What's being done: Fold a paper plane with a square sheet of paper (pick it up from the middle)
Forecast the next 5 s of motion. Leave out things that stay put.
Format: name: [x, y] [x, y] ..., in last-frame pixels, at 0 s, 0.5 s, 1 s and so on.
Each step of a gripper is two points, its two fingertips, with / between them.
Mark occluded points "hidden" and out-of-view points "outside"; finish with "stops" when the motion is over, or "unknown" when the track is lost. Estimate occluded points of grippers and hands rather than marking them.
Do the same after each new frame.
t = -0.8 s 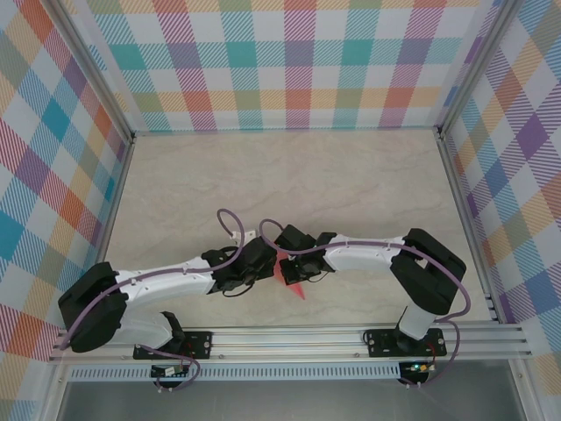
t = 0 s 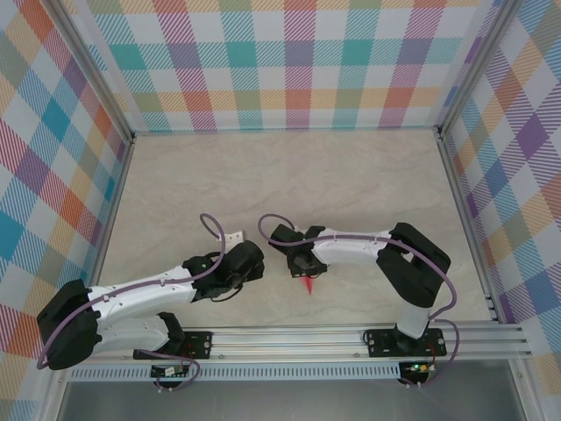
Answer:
robot's left gripper: [251, 263]/[258, 262] [249, 264]/[257, 263] [248, 267]/[256, 265] [251, 264]/[259, 262] [251, 264]/[260, 262] [250, 264]/[260, 262] [250, 263]/[260, 262] [251, 263]/[261, 261] [223, 249]/[249, 247] [151, 227]/[182, 213] [162, 220]/[193, 213]
robot's right gripper: [303, 268]/[307, 268] [301, 268]/[307, 267] [299, 266]/[307, 266] [300, 265]/[308, 265] [299, 264]/[308, 264] [298, 264]/[308, 264] [300, 260]/[313, 259] [301, 262]/[314, 261] [326, 219]/[358, 220] [379, 224]/[411, 225] [372, 200]/[402, 200]

